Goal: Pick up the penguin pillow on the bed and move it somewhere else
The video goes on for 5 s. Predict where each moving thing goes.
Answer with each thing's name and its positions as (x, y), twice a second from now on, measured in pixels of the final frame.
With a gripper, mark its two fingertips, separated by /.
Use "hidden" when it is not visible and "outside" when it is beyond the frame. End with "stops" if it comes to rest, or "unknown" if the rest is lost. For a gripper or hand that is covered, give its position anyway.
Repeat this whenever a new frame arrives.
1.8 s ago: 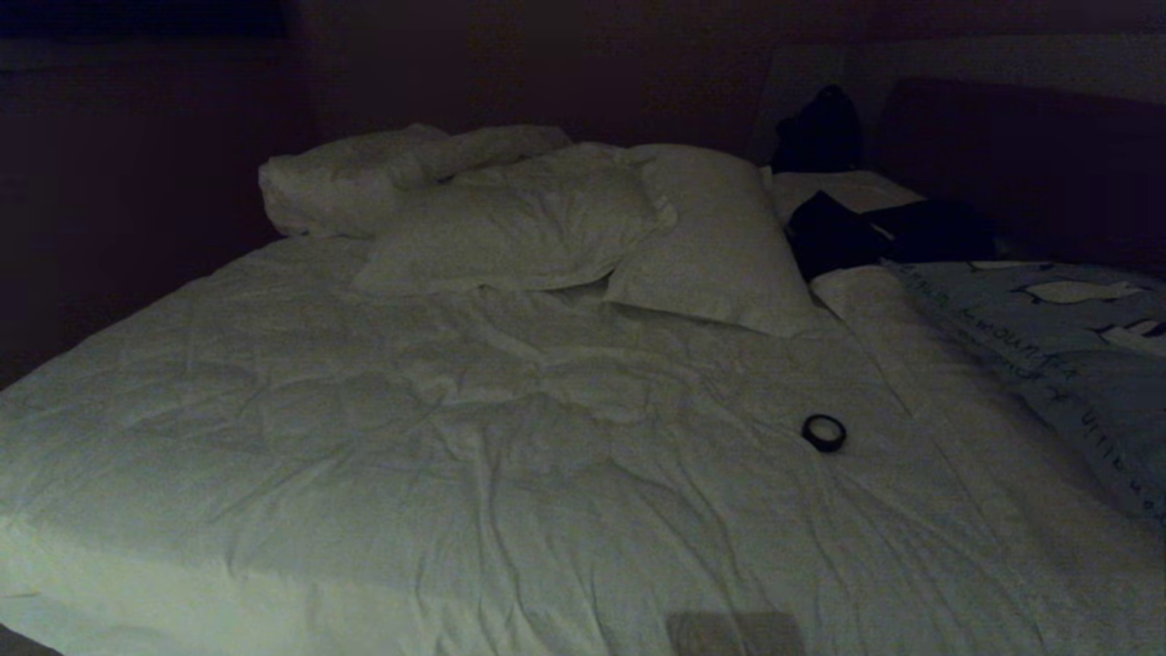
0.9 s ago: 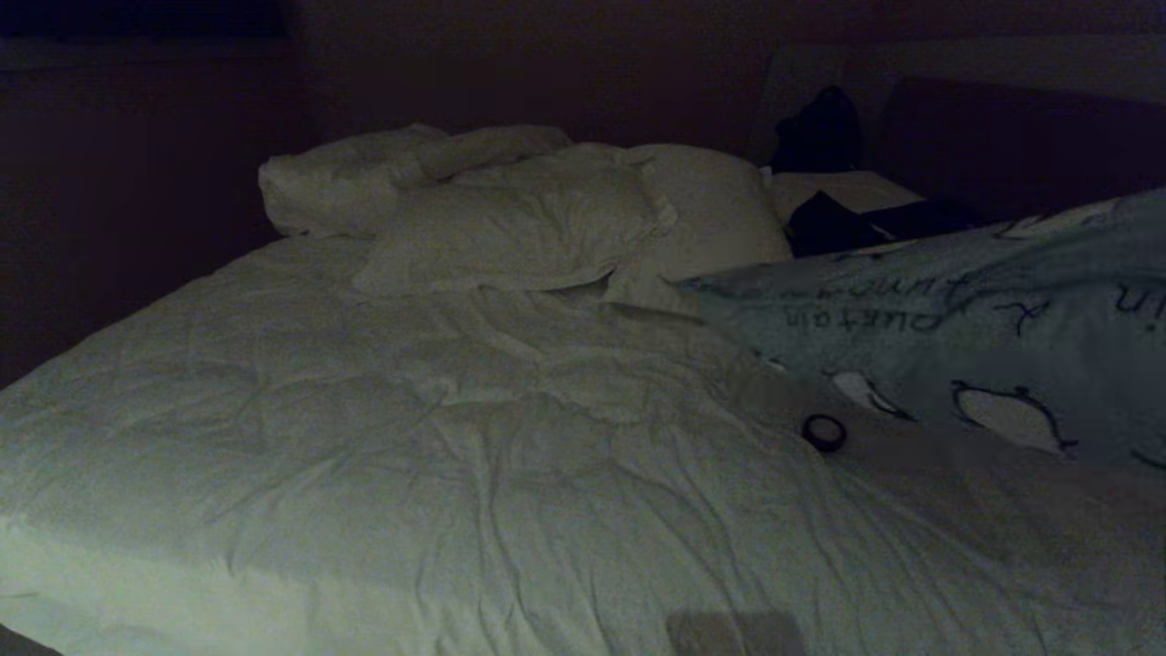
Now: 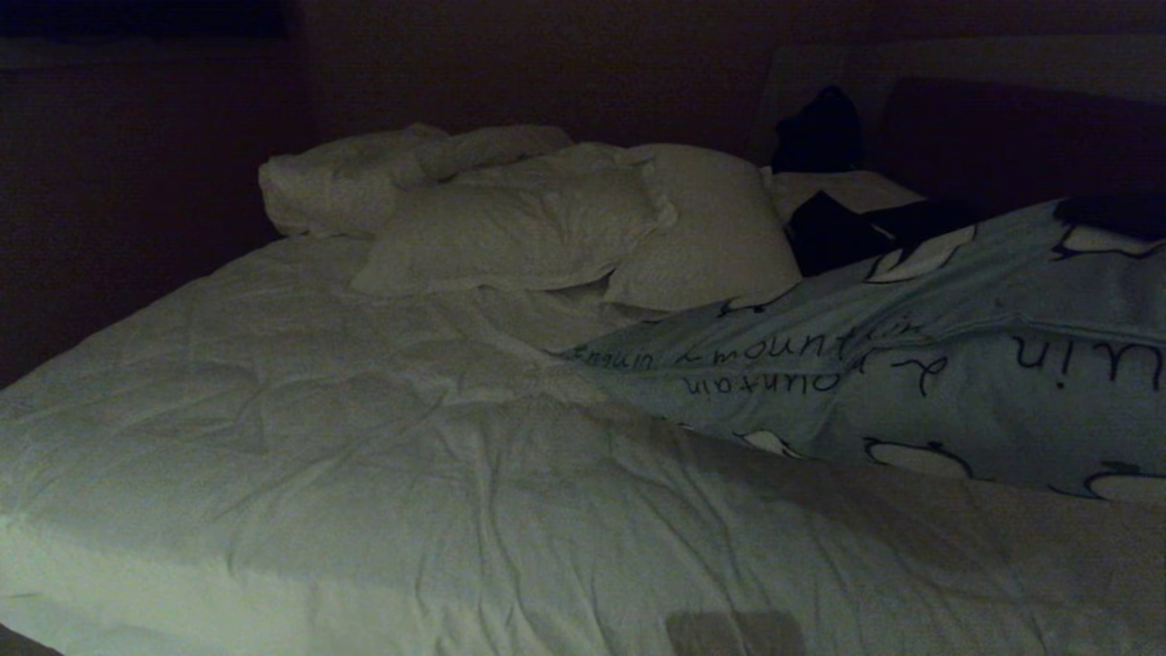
blue penguin pillow: (969, 359) (966, 332) (966, 314) stops
black robot gripper: (1057, 211)/(1062, 242) (1070, 177)/(1076, 208) (1114, 146)/(1120, 177) (1119, 142)/(1124, 172) (1116, 141)/(1122, 172) (1114, 142)/(1119, 173) (1111, 144)/(1117, 175) stops

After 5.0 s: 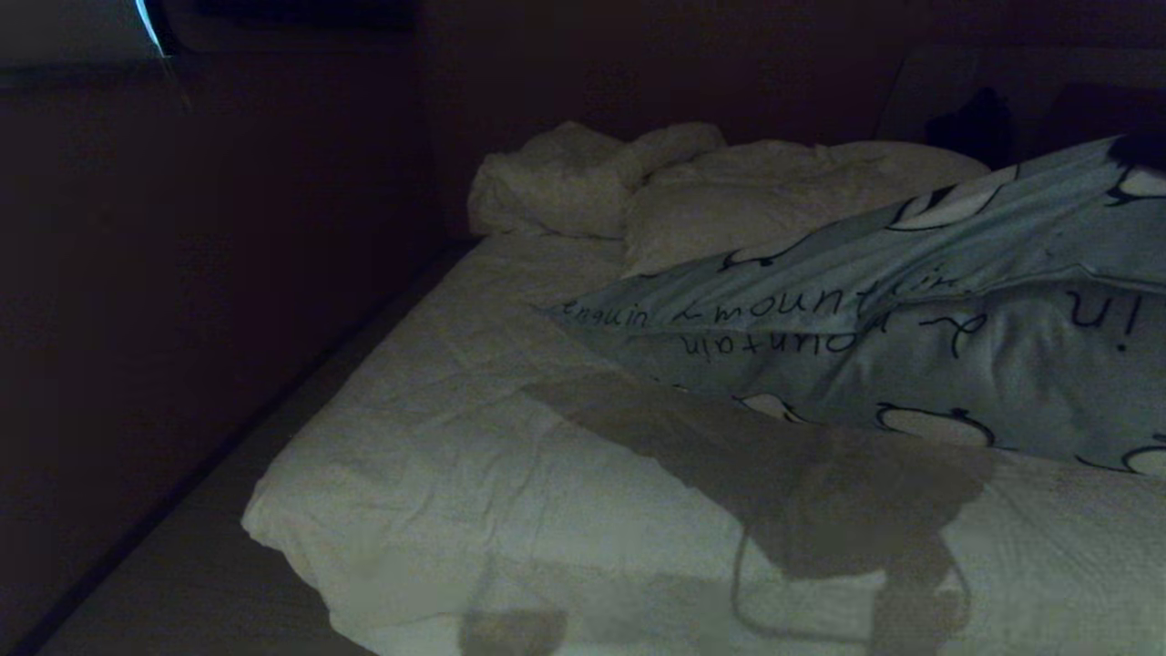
blue penguin pillow: (966, 313) (966, 315) (966, 315) (966, 317) (966, 321) (959, 321) (941, 316) (891, 253) (774, 282) (786, 301) (787, 333)
black robot gripper: (1108, 149)/(1113, 180) (1104, 153)/(1110, 184) (1104, 153)/(1110, 184) (1104, 153)/(1110, 184) (1111, 151)/(1117, 182) (1096, 158)/(1101, 189) (1023, 181)/(1029, 209) (928, 144)/(934, 169) (805, 202)/(813, 224) (776, 240)/(777, 265) (768, 282)/(765, 308)

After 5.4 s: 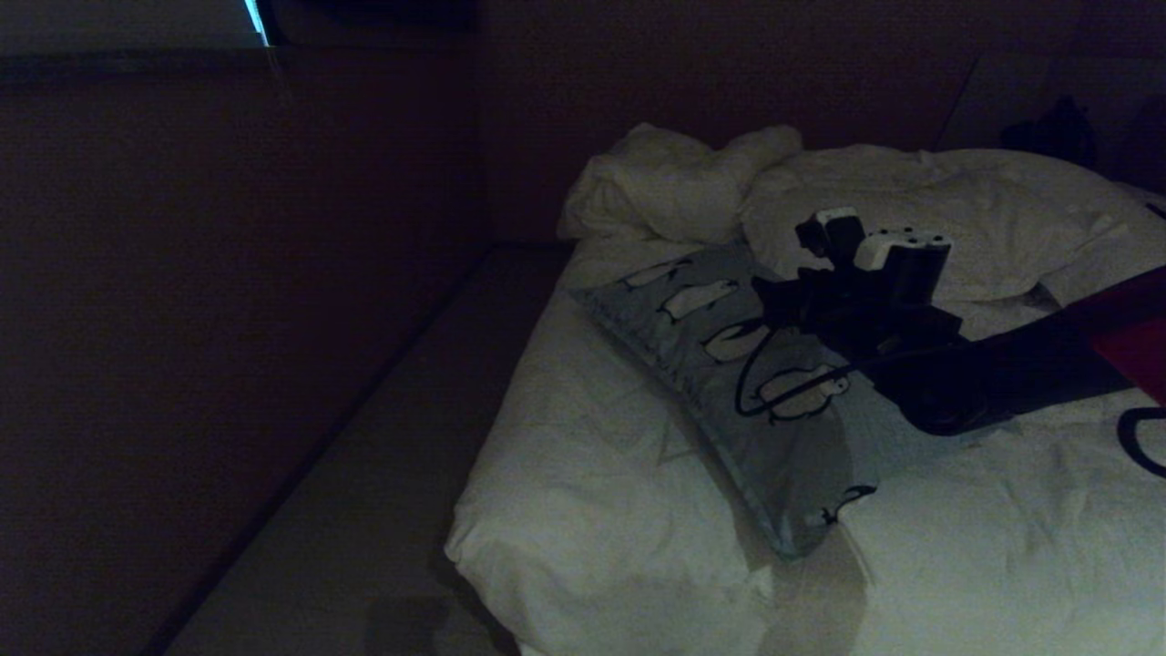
black robot gripper: (752, 281)/(767, 323) (828, 194)/(844, 253) outside outside outside outside outside outside outside outside outside

